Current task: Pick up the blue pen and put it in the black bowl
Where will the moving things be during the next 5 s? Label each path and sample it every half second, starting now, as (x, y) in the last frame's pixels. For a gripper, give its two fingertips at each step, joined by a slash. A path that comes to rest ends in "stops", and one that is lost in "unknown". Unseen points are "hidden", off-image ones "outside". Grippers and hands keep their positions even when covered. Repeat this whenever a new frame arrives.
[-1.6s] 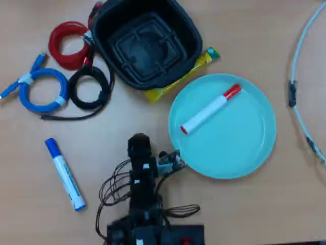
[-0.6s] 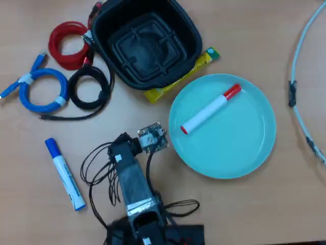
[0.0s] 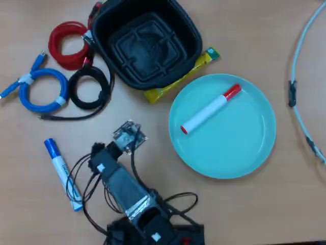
blue-capped marker pen: (64, 175) (64, 175) (64, 175) (64, 175) (64, 175) (64, 174) (64, 171) (70, 164) (79, 154) (84, 135) (87, 102)
gripper: (104, 155)/(104, 155) (72, 170)/(72, 170) (55, 185)/(59, 180) (52, 195)/(64, 181) (54, 191)/(68, 179) (58, 181)/(66, 177) (54, 178)/(63, 176) (66, 165)/(69, 165) (76, 154)/(78, 155) (78, 130)/(80, 131) (82, 88)/(83, 90)

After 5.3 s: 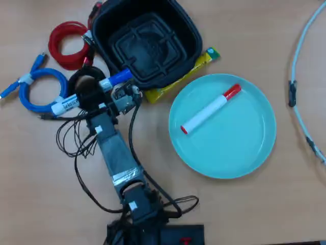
blue-capped marker pen: (92, 92) (104, 86) (111, 75) (117, 63) (134, 59) (147, 59) (148, 47) (145, 37) stops
gripper: (85, 80)/(86, 82) (98, 75)/(99, 78) (89, 54)/(90, 56) (107, 50)/(108, 52) (132, 48)/(132, 50) (147, 47)/(147, 49) (150, 42)/(150, 56) (152, 39)/(152, 58) (148, 33)/(148, 52) (143, 36)/(143, 58) (128, 83)/(128, 83)

